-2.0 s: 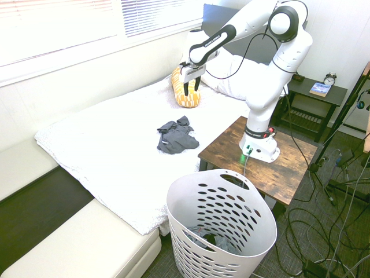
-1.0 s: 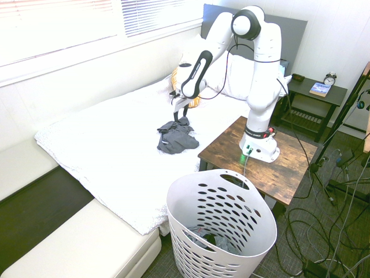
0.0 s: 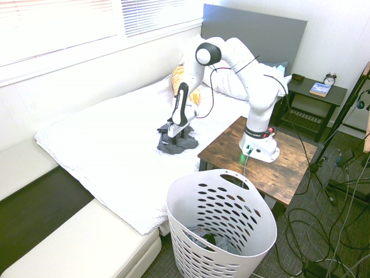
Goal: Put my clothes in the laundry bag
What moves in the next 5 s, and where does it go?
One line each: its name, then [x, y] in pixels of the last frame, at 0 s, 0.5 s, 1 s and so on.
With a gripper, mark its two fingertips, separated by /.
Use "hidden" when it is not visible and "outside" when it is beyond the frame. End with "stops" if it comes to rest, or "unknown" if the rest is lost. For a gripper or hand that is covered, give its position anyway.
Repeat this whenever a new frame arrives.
dark gray shirt: [177, 138] [176, 138] [175, 136] [174, 132] [172, 129] [166, 120] [198, 136] [227, 165] [219, 185] [211, 206] [207, 215]
robot gripper: [174, 145]/[183, 138] [175, 143]/[179, 140] [174, 135]/[177, 133] [173, 124]/[175, 123] [172, 114]/[174, 113] [166, 96]/[168, 94] [207, 96]/[207, 94] [250, 111]/[249, 108] [251, 130]/[249, 123] [253, 148]/[249, 139] [239, 151]/[238, 141]

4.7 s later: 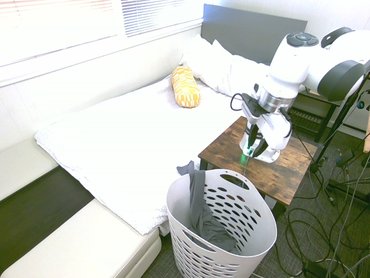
robot gripper: [253, 157]/[249, 147] [227, 146]/[228, 136] [201, 135]/[207, 125] [196, 146]/[204, 136] [193, 160]/[202, 150] [189, 171]/[200, 162] [182, 179]/[196, 171] [179, 182]/[193, 173] [181, 180]/[193, 171] [184, 178]/[192, 172] [185, 174]/[189, 172]

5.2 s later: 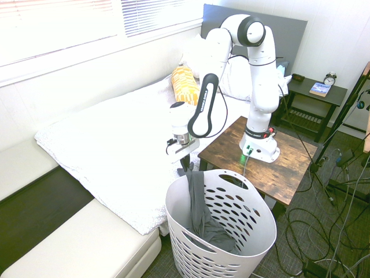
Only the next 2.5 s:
dark gray shirt: [206, 215] [204, 208] [209, 219] [215, 231] [220, 241] [219, 241]
robot gripper: [186, 171]/[187, 170] [182, 155]/[185, 154] [201, 165]/[203, 160] [222, 177]/[222, 168] [235, 182]/[235, 171] [197, 142]/[204, 135]

